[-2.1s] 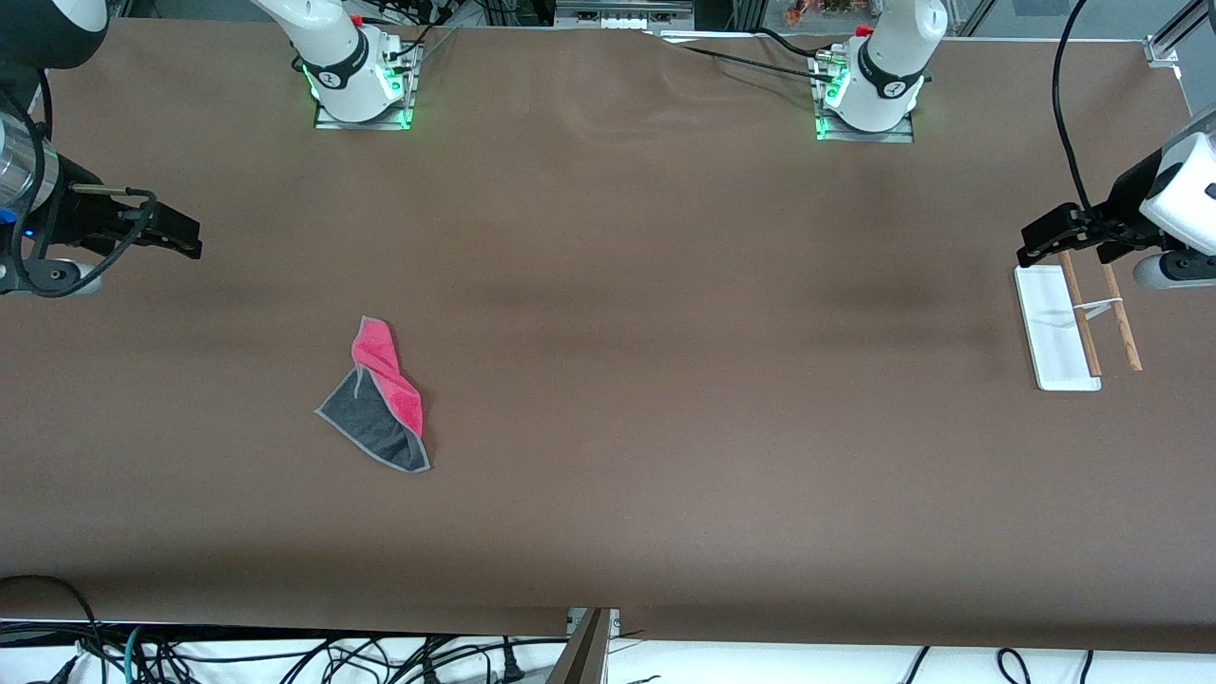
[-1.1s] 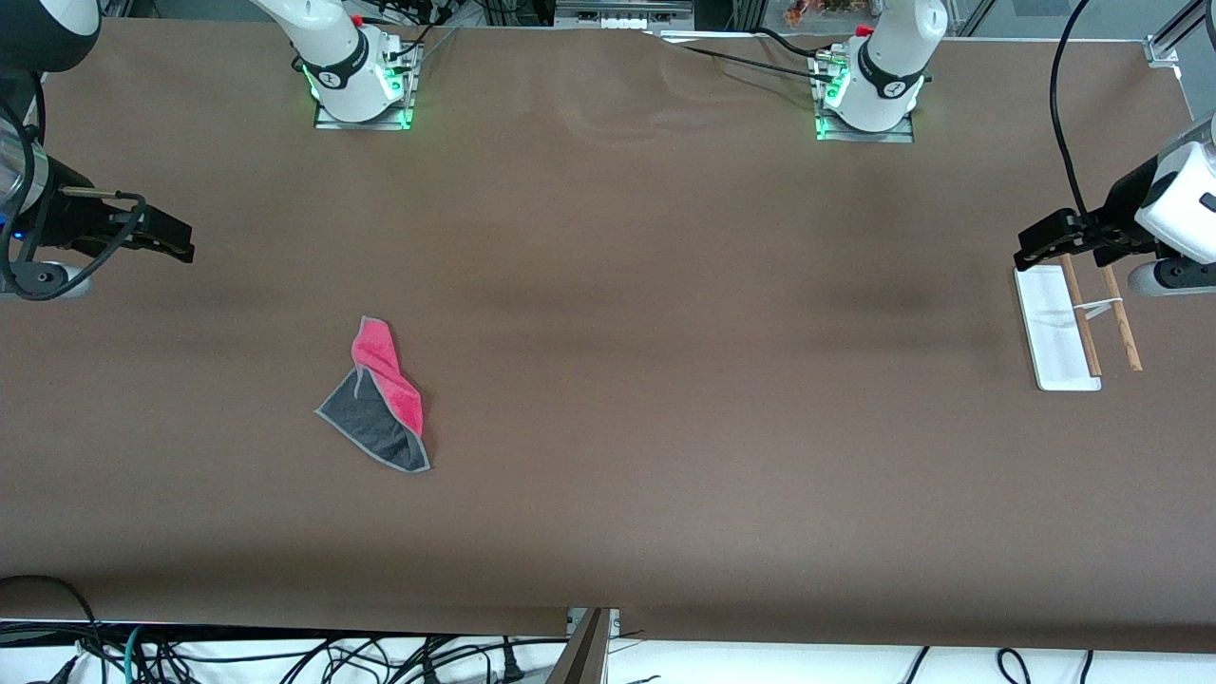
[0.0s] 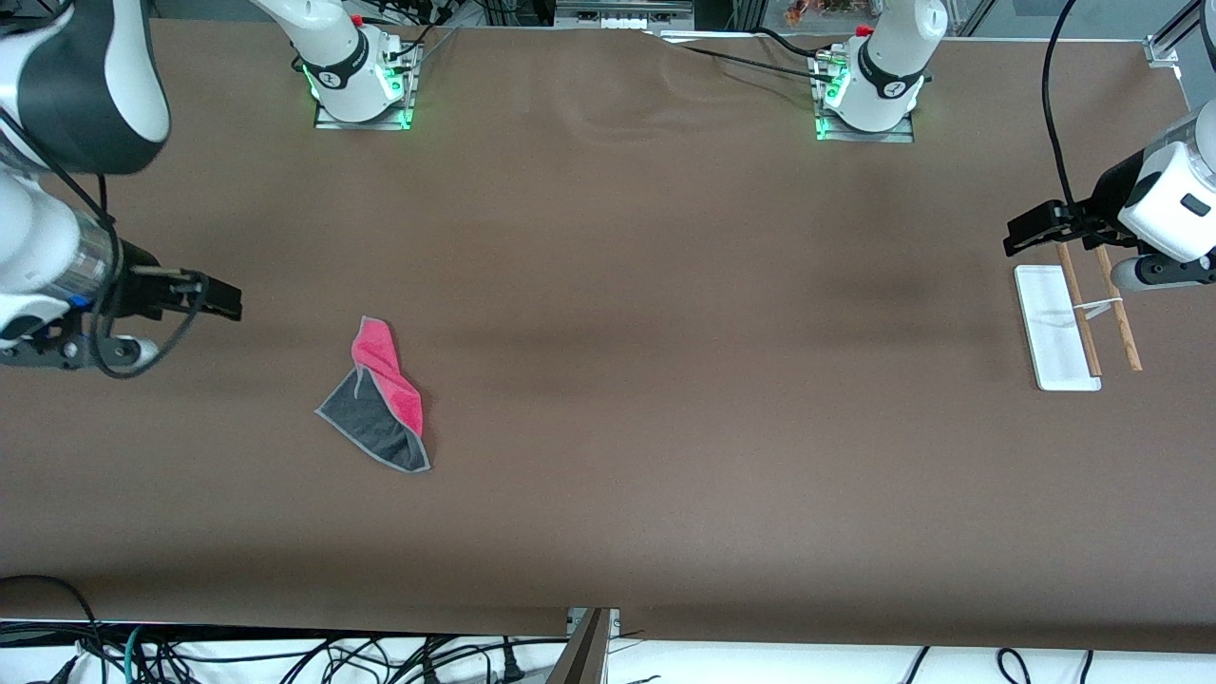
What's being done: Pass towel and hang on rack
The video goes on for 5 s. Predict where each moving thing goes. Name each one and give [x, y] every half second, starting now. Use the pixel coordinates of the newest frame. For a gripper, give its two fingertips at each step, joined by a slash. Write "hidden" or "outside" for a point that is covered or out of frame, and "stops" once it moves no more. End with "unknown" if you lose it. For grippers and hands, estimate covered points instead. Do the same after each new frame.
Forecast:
pink and grey towel: [380, 399] [380, 399] [380, 399] [380, 399] [382, 401] [404, 405] [459, 406] [547, 357] [609, 315] [622, 307] [631, 301]
robot's left gripper: [1009, 247]/[1080, 241] [1009, 248]/[1080, 241] [1004, 248]/[1074, 241] [1005, 249]/[1074, 241] [1006, 249]/[1075, 241] [1005, 249]/[1074, 242] [998, 253]/[1066, 245] [968, 251]/[1032, 259] [891, 264]/[942, 294] [770, 260]/[812, 301] [680, 244]/[715, 289]
robot's right gripper: [164, 314]/[236, 315] [254, 370]/[318, 368] [324, 401]/[380, 395] [360, 405]/[411, 398] [386, 404]/[408, 401] [396, 410]/[398, 409] [441, 384]/[443, 384] [537, 336]/[539, 336] [602, 290]/[604, 289] [622, 276]/[624, 276] [630, 270]/[631, 270]

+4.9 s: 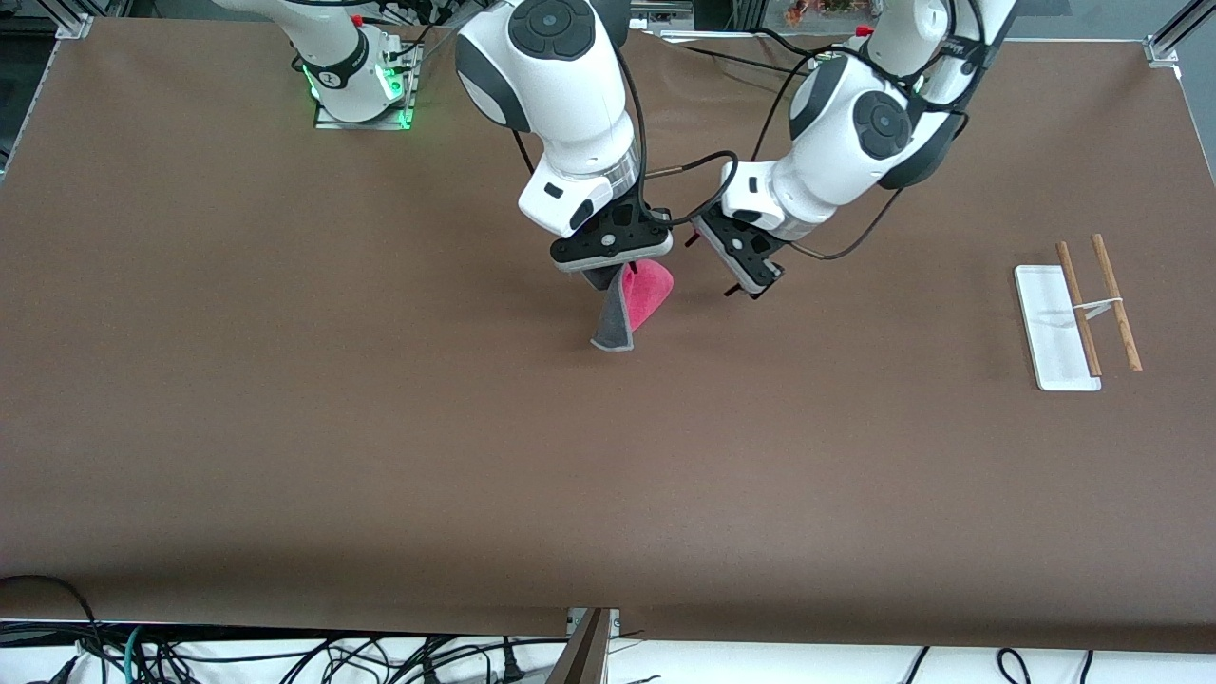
pink and grey towel: [631, 302] [633, 298] [635, 298] [633, 297] [634, 298] [644, 311] [727, 323] [863, 323] [1000, 304] [1081, 298] [1106, 298]
robot's left gripper: [690, 244]/[727, 288] [652, 242]/[685, 287] [651, 245]/[682, 289] [654, 259]/[670, 281] [664, 273]/[665, 275] [678, 287]/[679, 288] [714, 295]/[715, 296] [878, 296]/[879, 296] [1035, 272]/[1036, 273] [1122, 270]/[1123, 271] [1160, 263]/[1161, 264]
robot's right gripper: [629, 271]/[630, 270] [632, 269]/[634, 269] [634, 269]/[635, 268] [634, 269]/[636, 268] [634, 269]/[636, 268] [624, 272]/[645, 268] [574, 291]/[642, 281] [457, 340]/[526, 332] [307, 361]/[378, 353] [131, 325]/[208, 319] [48, 260]/[125, 262]

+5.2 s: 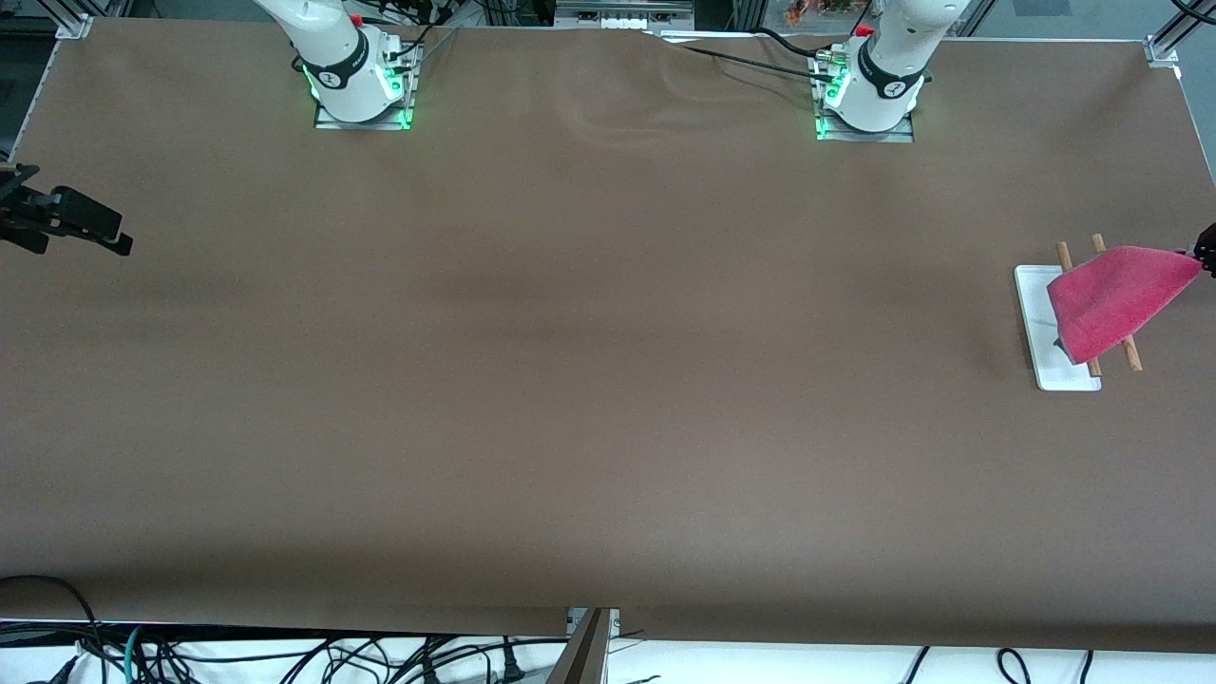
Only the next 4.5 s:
pink and grey towel: [1115, 298] [1113, 300] [1097, 302] [1085, 304] stops
robot's left gripper: [1166, 263]/[1167, 264] [1171, 273]/[1172, 275] [1175, 266]/[1191, 295] [1200, 266]/outside [1202, 277]/outside [1114, 267]/[1181, 281] [1039, 261]/[1110, 270] [969, 255]/[1040, 265] [989, 252]/[1062, 257] [1010, 255]/[1083, 256]
robot's right gripper: [48, 245]/[126, 248] [66, 243]/[144, 242] [69, 245]/[147, 244] stops

